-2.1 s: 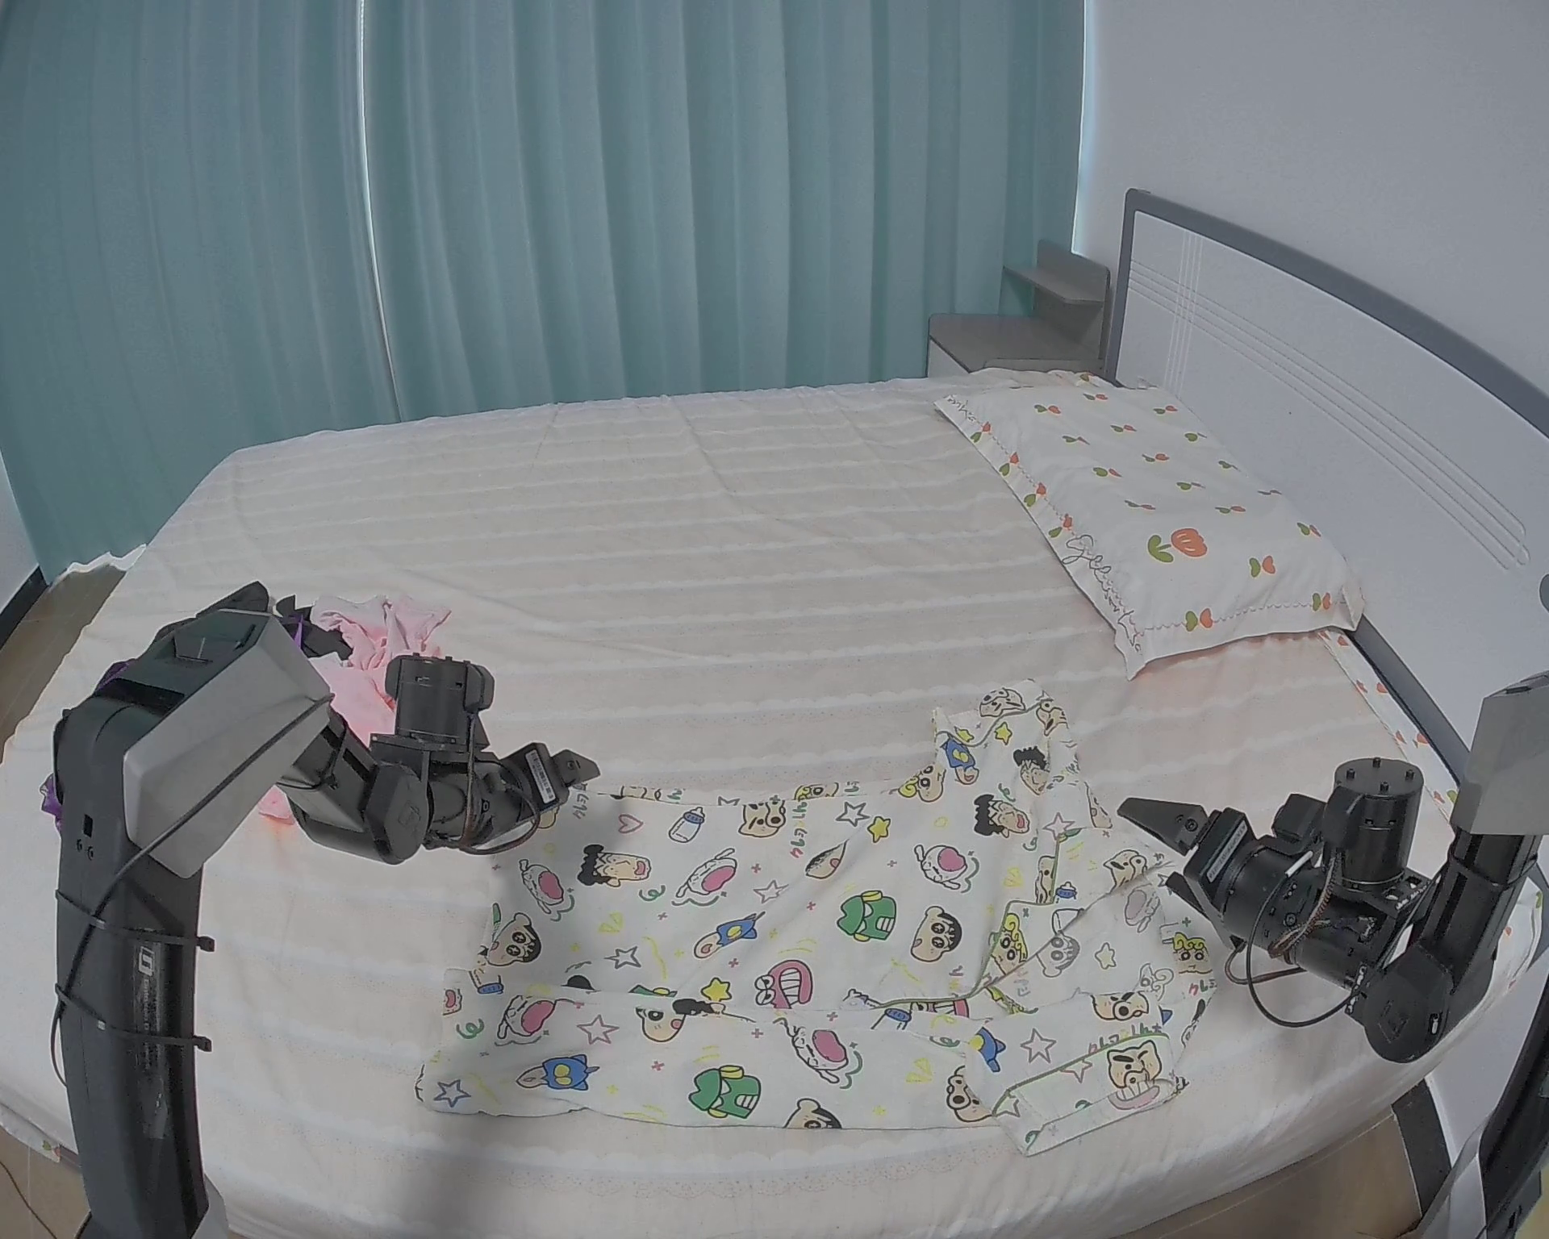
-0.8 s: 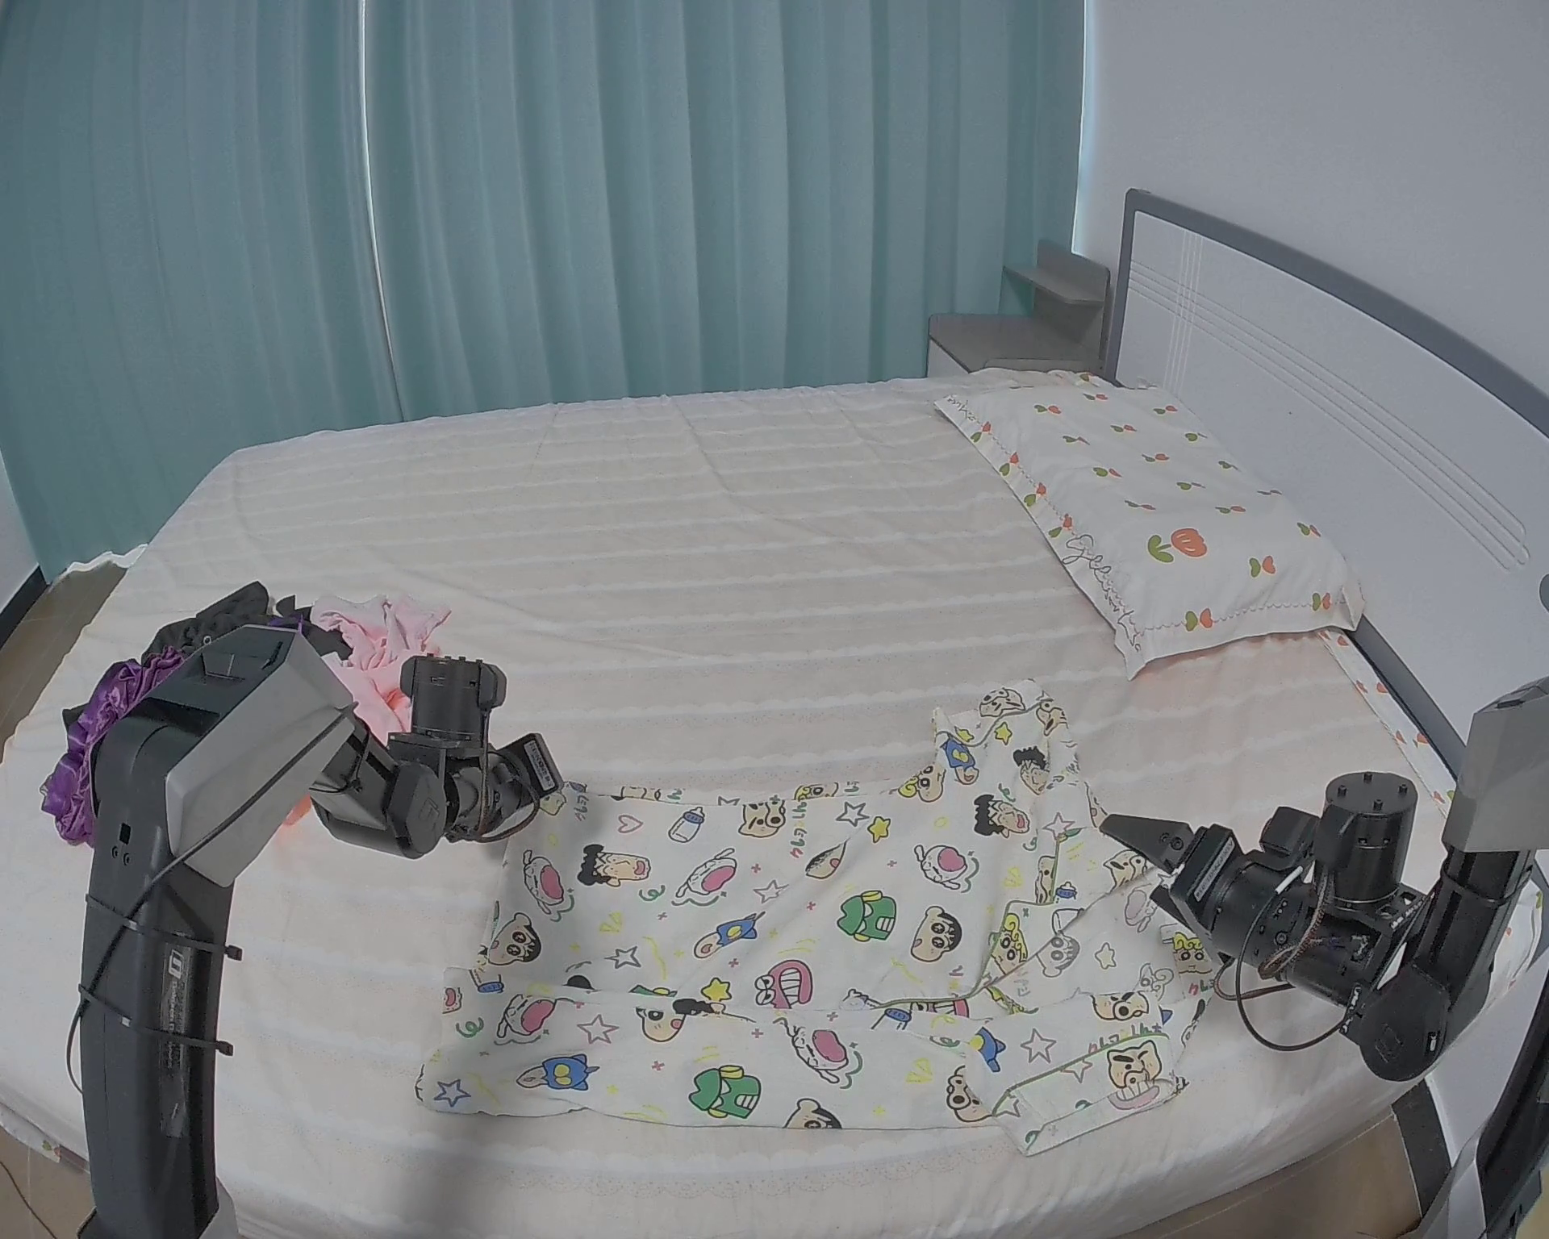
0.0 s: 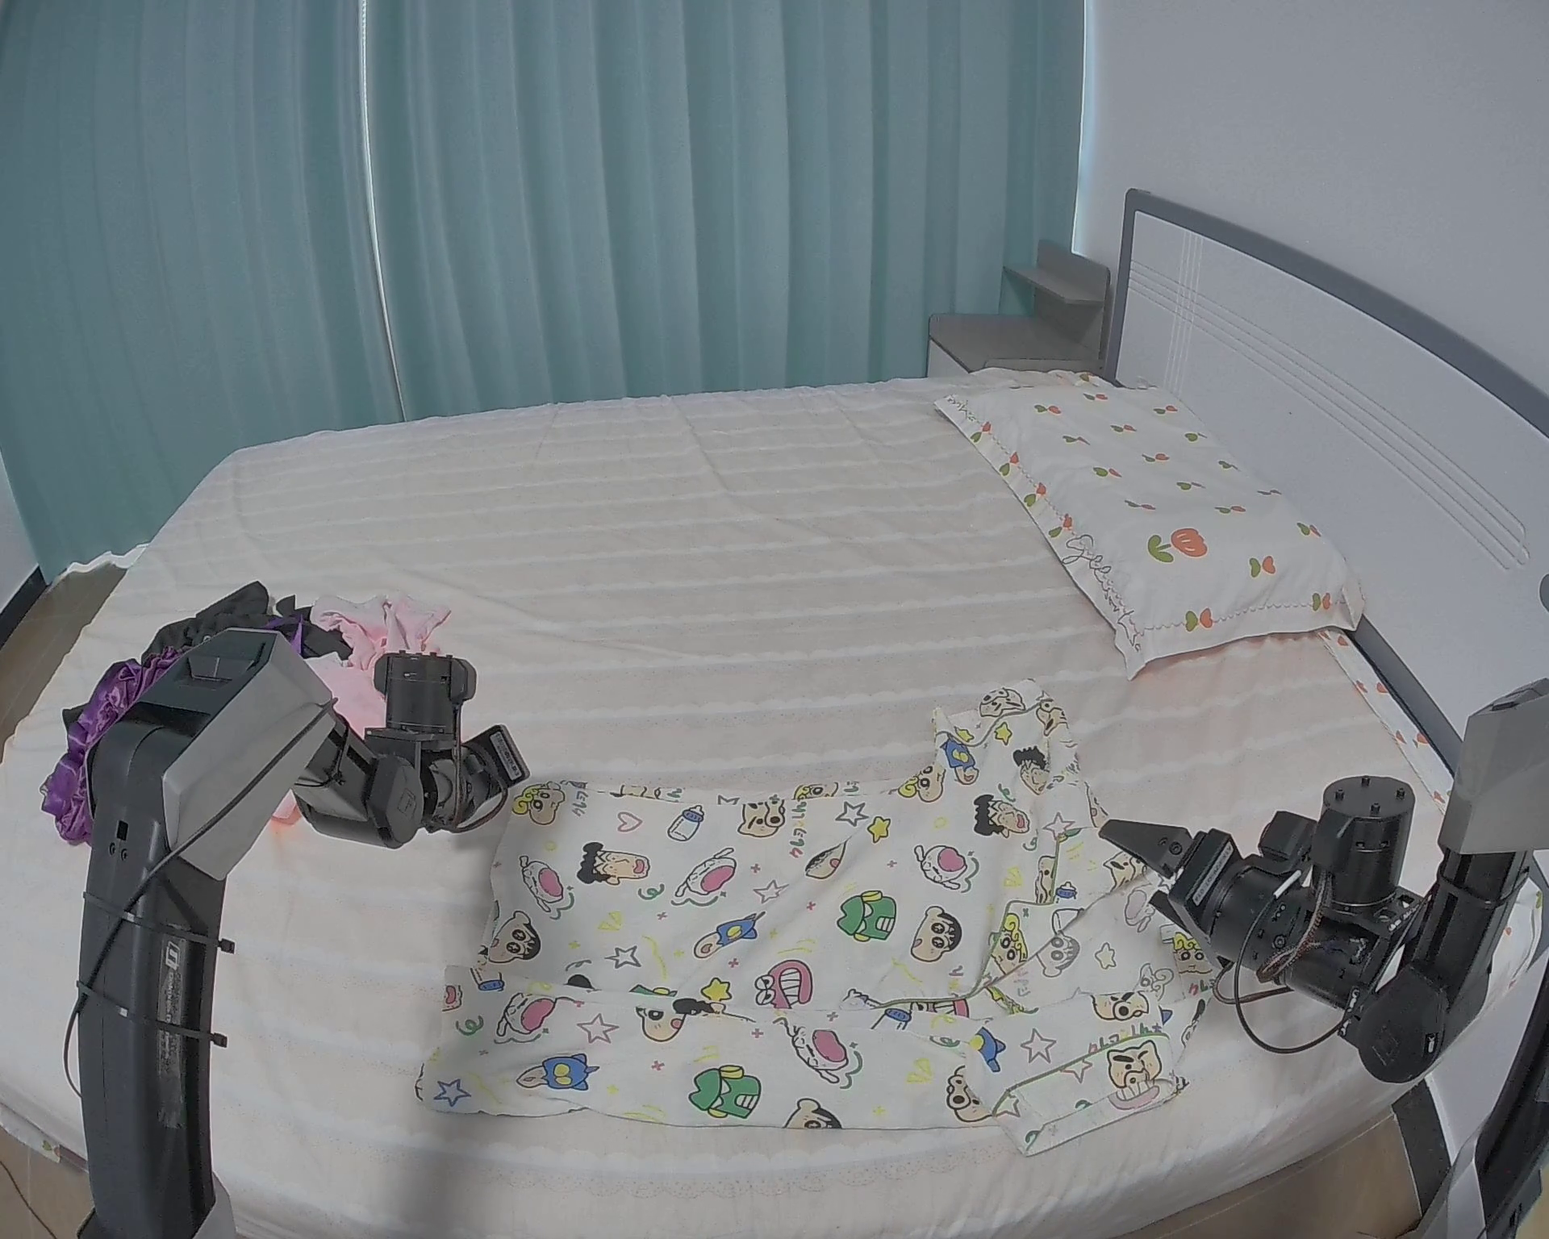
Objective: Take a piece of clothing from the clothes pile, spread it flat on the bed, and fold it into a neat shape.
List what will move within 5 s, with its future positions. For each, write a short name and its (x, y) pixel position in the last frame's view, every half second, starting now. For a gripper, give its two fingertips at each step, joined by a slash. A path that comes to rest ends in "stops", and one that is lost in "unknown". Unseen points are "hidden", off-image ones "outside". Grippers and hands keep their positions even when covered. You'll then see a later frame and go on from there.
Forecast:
robot's left gripper: (493, 778)/(497, 776) (474, 819)/(554, 778) (516, 817)/(569, 791) (516, 785)/(520, 783) (495, 767)/(498, 765) (484, 811)/(549, 775) (522, 817)/(569, 794) (518, 782)/(521, 780) (501, 779)/(505, 778) (467, 799)/(545, 758) (456, 800)/(535, 759)
robot's right gripper: (1108, 829)/(1156, 896) (1108, 831)/(1155, 898) (1099, 841)/(1148, 906) (1096, 848)/(1145, 913) (1096, 850)/(1146, 915) (1096, 852)/(1146, 916) (1097, 852)/(1147, 916) (1095, 868)/(1146, 930) (1095, 869)/(1146, 931) (1100, 789)/(1153, 853) (1080, 696)/(1143, 758)

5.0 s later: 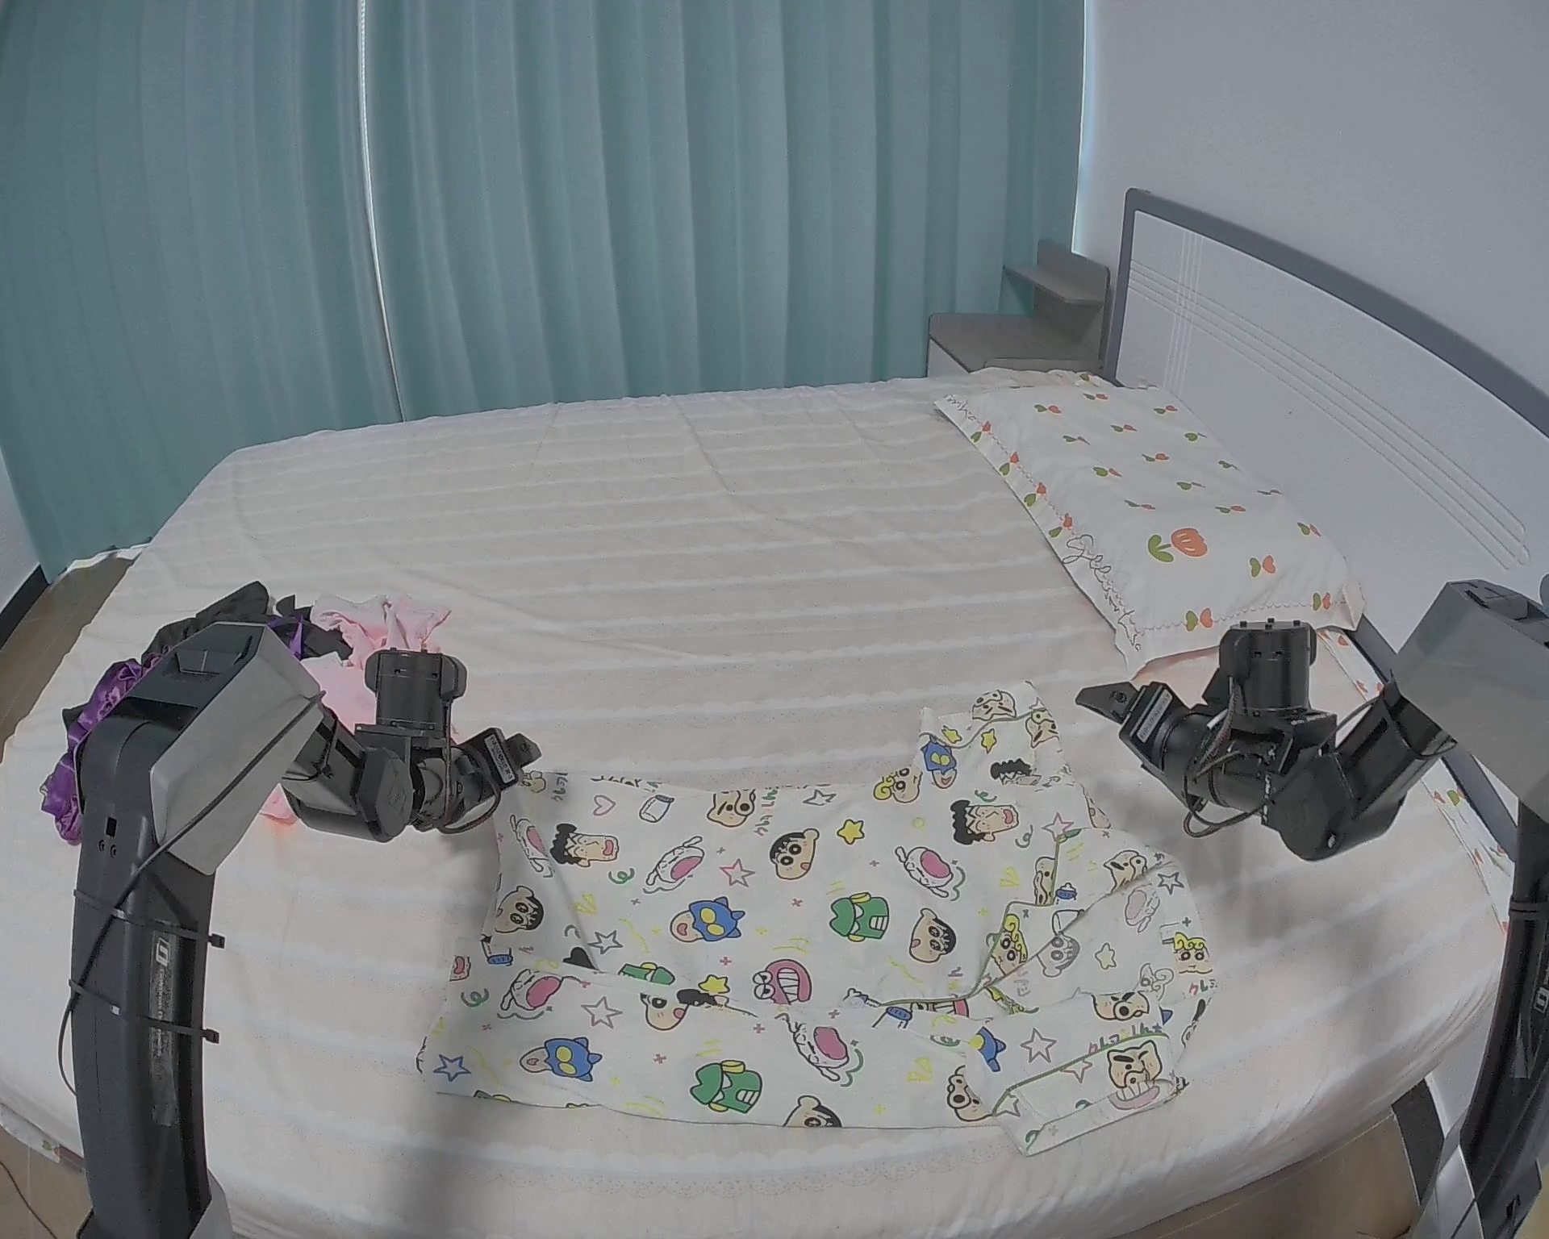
white cartoon-print garment: (825, 937) (825, 937) (825, 937) (826, 936) (828, 933) (827, 928) (826, 923) (826, 921) (828, 929) (828, 958) (830, 985)
robot's left gripper: (456, 800)/(535, 759) (502, 802)/(513, 796) (505, 814)/(508, 812) (507, 818)/(510, 816) (498, 784)/(501, 782) (484, 763)/(487, 760) (480, 738)/(484, 736) (478, 740)/(482, 738) (479, 756)/(483, 754) (472, 775)/(475, 772) (471, 837)/(475, 834)
robot's right gripper: (1080, 696)/(1143, 758) (1052, 704)/(1120, 751) (1013, 714)/(1084, 754) (1037, 745)/(1040, 746) (1055, 718)/(1058, 720) (1078, 688)/(1080, 690) (1089, 674)/(1091, 676) (1094, 678)/(1097, 680) (1105, 718)/(1107, 720) (1111, 779)/(1113, 780) (1119, 854)/(1122, 854)

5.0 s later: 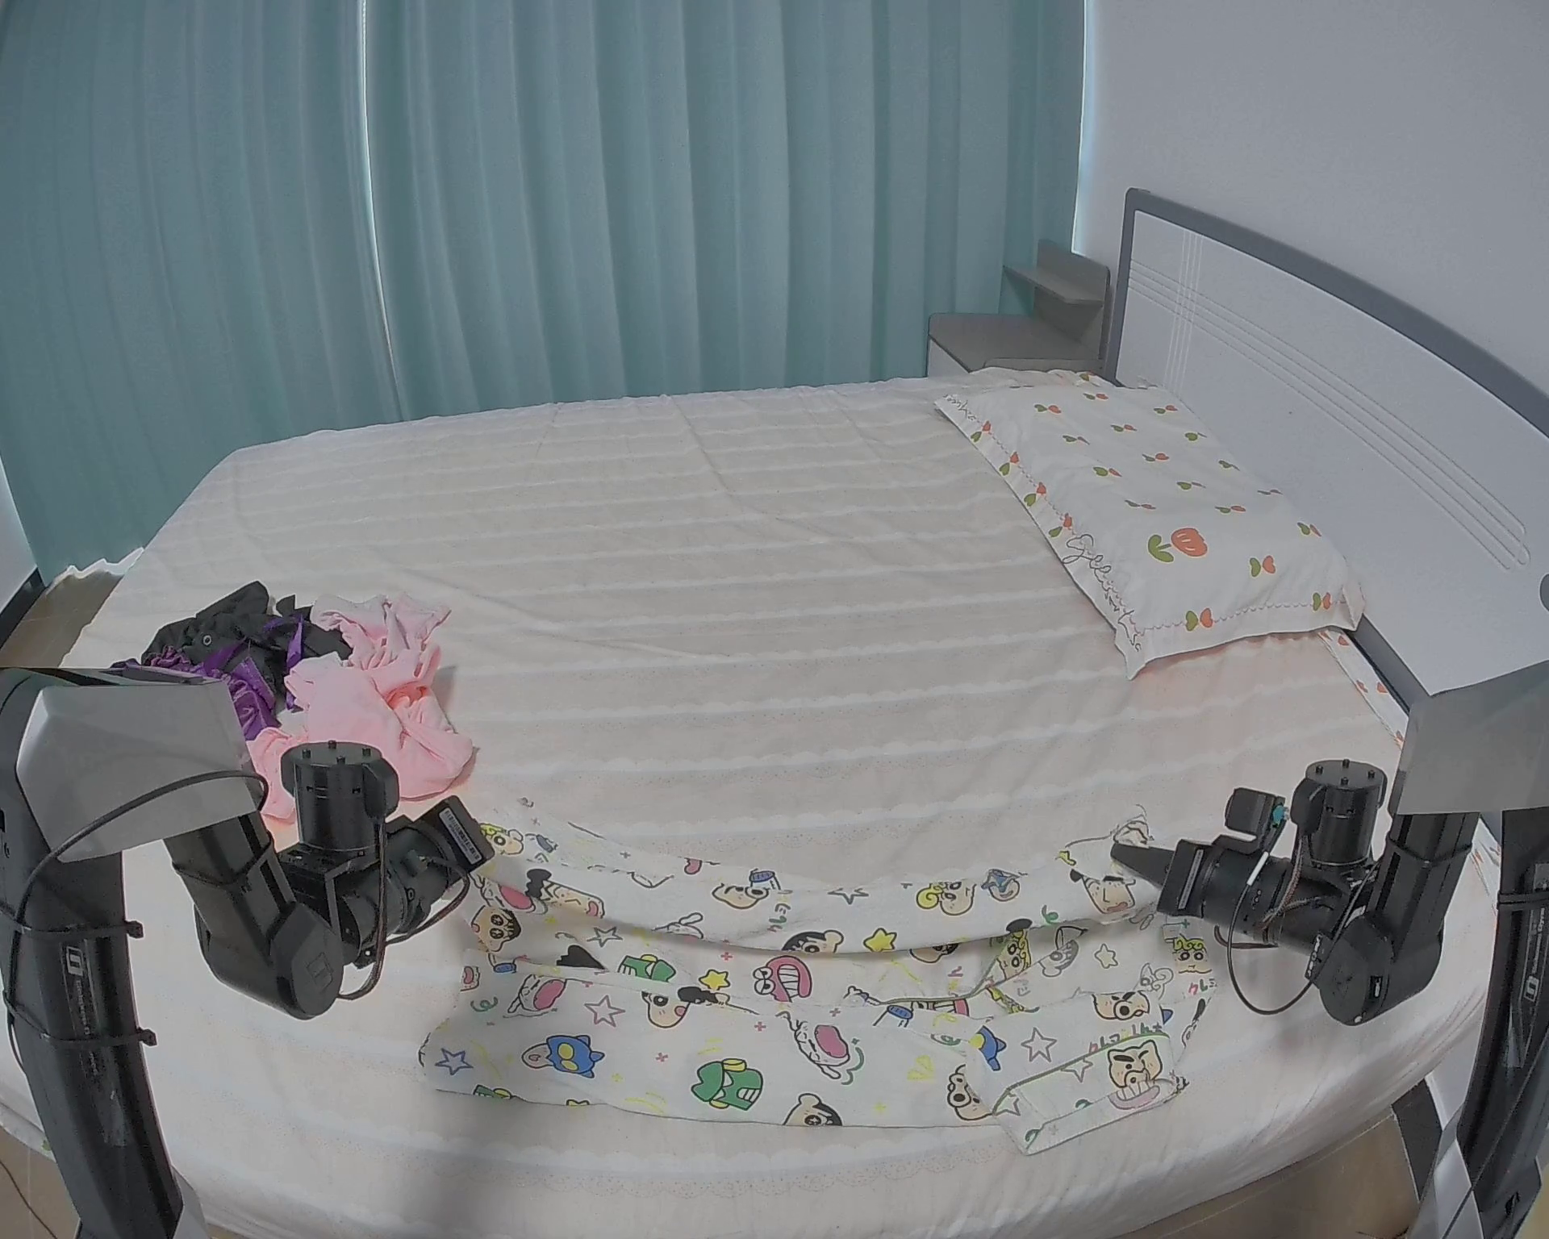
robot's left gripper: (471, 837)/(475, 834) (483, 909)/(486, 907) (433, 950)/(503, 893) (372, 950)/(392, 853) (369, 954)/(370, 844) (366, 958)/(370, 850) (367, 960)/(372, 853) (365, 968)/(368, 860) (352, 965)/(352, 855) stops
robot's right gripper: (1119, 854)/(1122, 854) (1126, 954)/(1129, 954) (1111, 978)/(1177, 974) (1175, 879)/(1242, 890) (1058, 814)/(1134, 830) (1083, 838)/(1159, 854) (1086, 861)/(1161, 877) (1093, 854)/(1172, 873) (1069, 881)/(1151, 896) (1098, 880)/(1121, 885) (1111, 849)/(1115, 850)

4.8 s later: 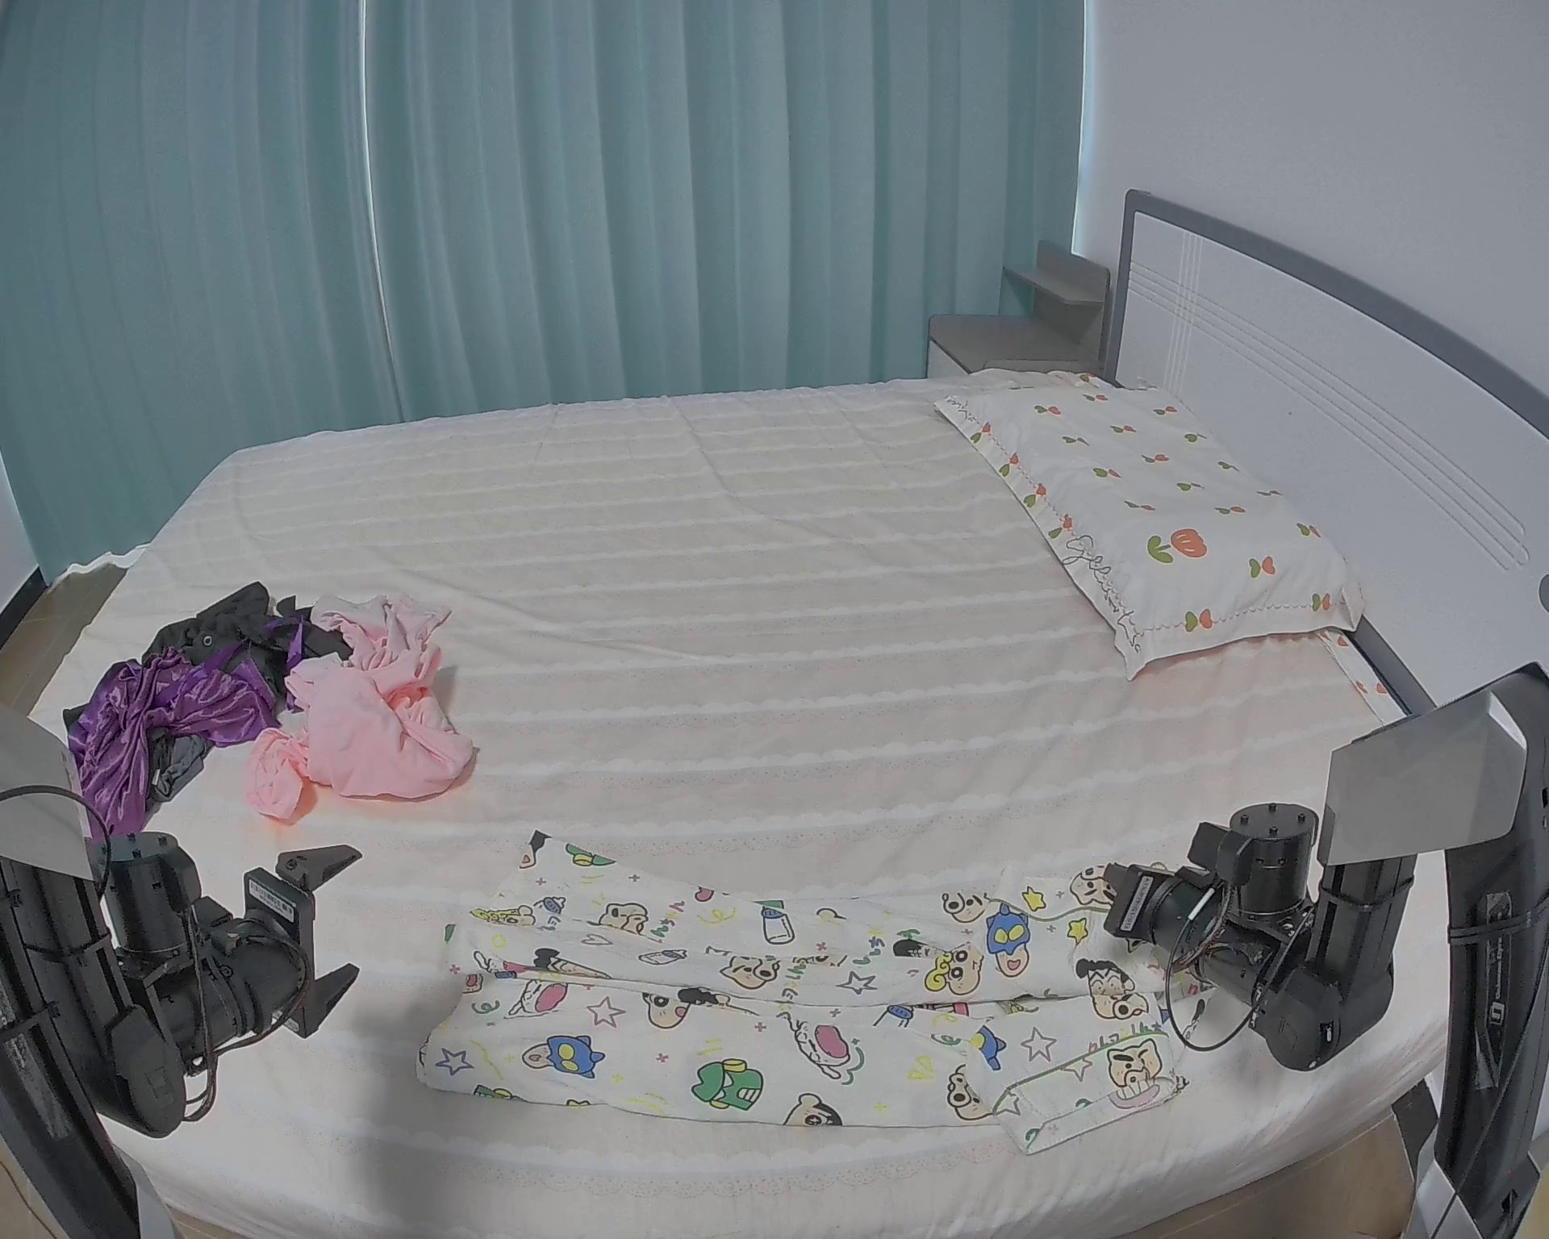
robot's right gripper: (1110, 866)/(1115, 867) (1101, 844)/(1131, 851) (1110, 749)/(1191, 774) (962, 861)/(1060, 844) (943, 915)/(1041, 882) (956, 904)/(1053, 873) (1000, 884)/(1005, 883) (979, 897)/(987, 894) (925, 892)/(1035, 860) (998, 890)/(1093, 906) (1067, 840)/(1144, 892)

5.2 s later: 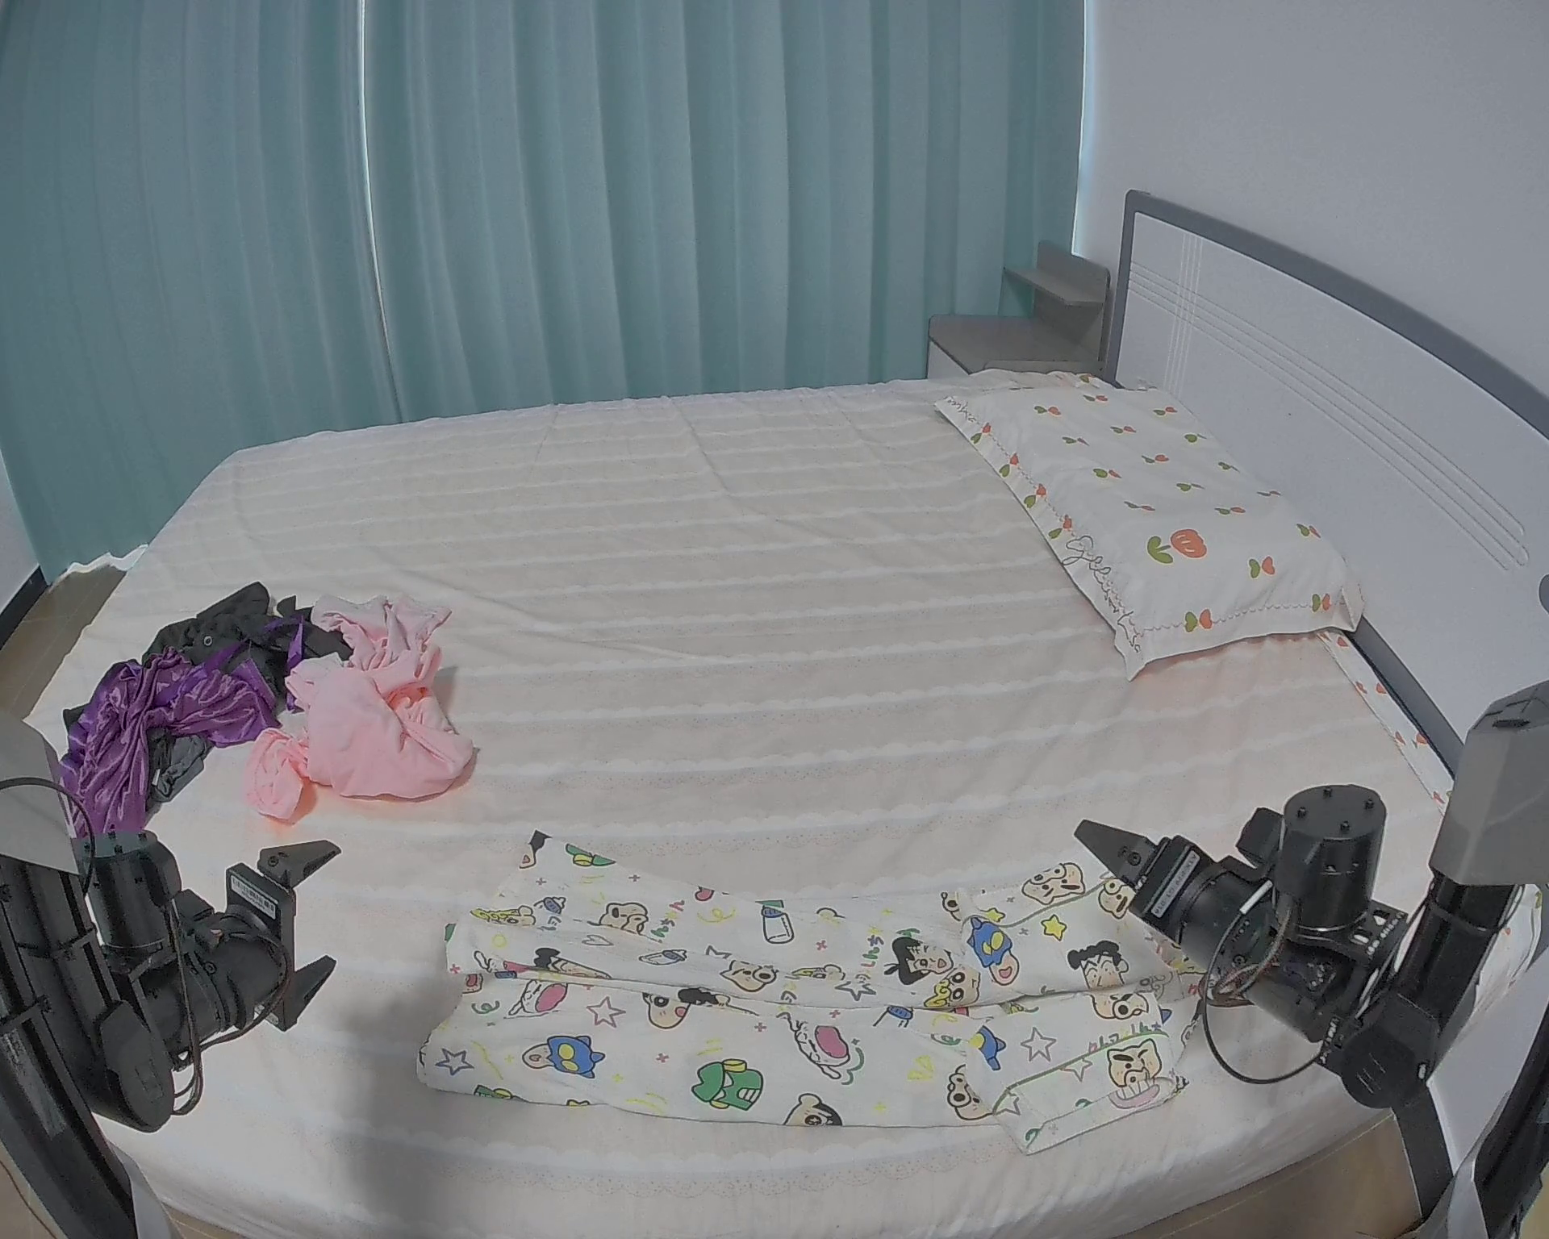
white cartoon-print garment: (825, 995) (821, 970) (823, 933) (873, 940) (903, 944) stops
robot's left gripper: (331, 959)/(336, 853) (360, 969)/(382, 876) (363, 973)/(386, 880) (387, 924)/(421, 842) (515, 866)/(579, 797) (585, 866)/(665, 828) (596, 885)/(681, 856) (617, 892)/(635, 886) (603, 872)/(606, 870) (612, 821)/(615, 820) (622, 780)/(625, 779)
robot's right gripper: (1090, 829)/(1161, 883) (1098, 873)/(1171, 922) (1095, 879)/(1169, 927) (1097, 877)/(1171, 925) (1093, 883)/(1168, 929) (1071, 916)/(1152, 957) (1068, 924)/(1150, 964) (1064, 935)/(1147, 973) stops

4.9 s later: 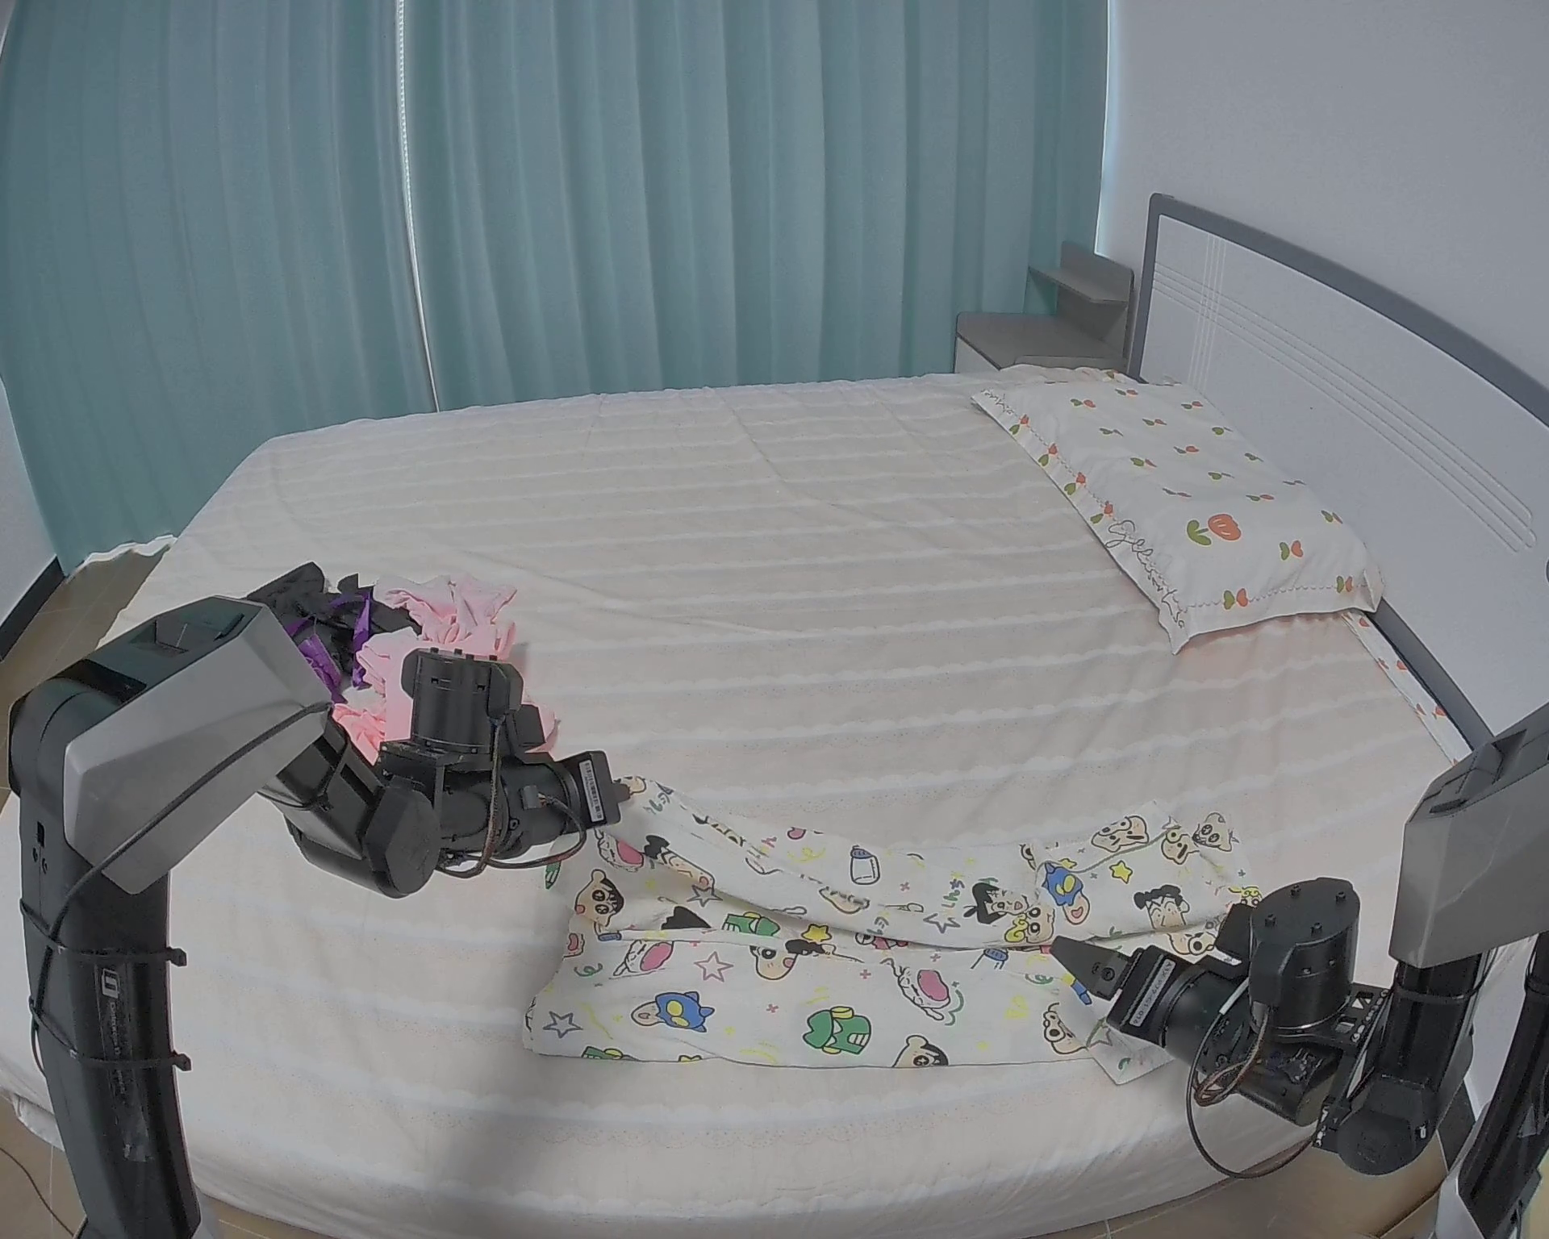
white cartoon-print garment: (895, 937) (898, 942) (900, 946) (900, 946) (900, 946) (898, 946) (888, 946) (801, 937) (620, 921) (553, 919) (624, 922)
robot's left gripper: (620, 791)/(624, 790) (620, 813)/(624, 812) (598, 892)/(609, 890) (558, 922)/(645, 892) (573, 933)/(665, 924) (616, 935)/(623, 934) (571, 910)/(577, 909) (456, 868)/(461, 866) (265, 816)/(269, 814) (236, 783)/(240, 781) (493, 780)/(500, 777)

